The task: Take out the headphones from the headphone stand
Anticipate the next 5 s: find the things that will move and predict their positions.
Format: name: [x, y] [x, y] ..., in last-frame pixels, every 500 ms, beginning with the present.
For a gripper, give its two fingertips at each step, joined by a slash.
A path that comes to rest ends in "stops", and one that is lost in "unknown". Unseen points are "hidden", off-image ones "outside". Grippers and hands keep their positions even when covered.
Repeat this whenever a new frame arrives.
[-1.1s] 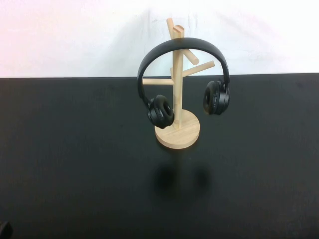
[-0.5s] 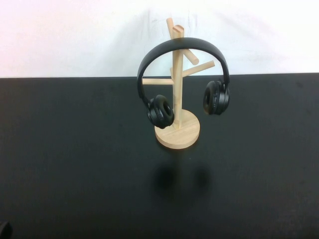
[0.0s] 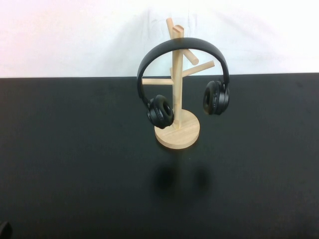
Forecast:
black headphones: [183, 82] [183, 82] [183, 82] [183, 82] [183, 82] [183, 82] [191, 75] [203, 64] [271, 128] [250, 161] [247, 162]
robot's right gripper: outside outside outside outside [272, 71]/[273, 71] [212, 68]/[227, 51] [219, 51]/[220, 50] [248, 5]/[252, 1] [310, 116]/[313, 115] [285, 152]/[288, 152] [280, 151]/[286, 151]

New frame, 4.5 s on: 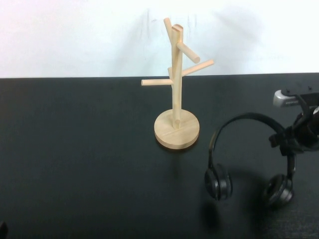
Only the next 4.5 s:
black headphones: [250, 161] [247, 162] [244, 162] stops
robot's right gripper: [285, 152]/[288, 152] [280, 151]/[286, 151] [283, 141]/[295, 139] outside outside outside outside outside stops

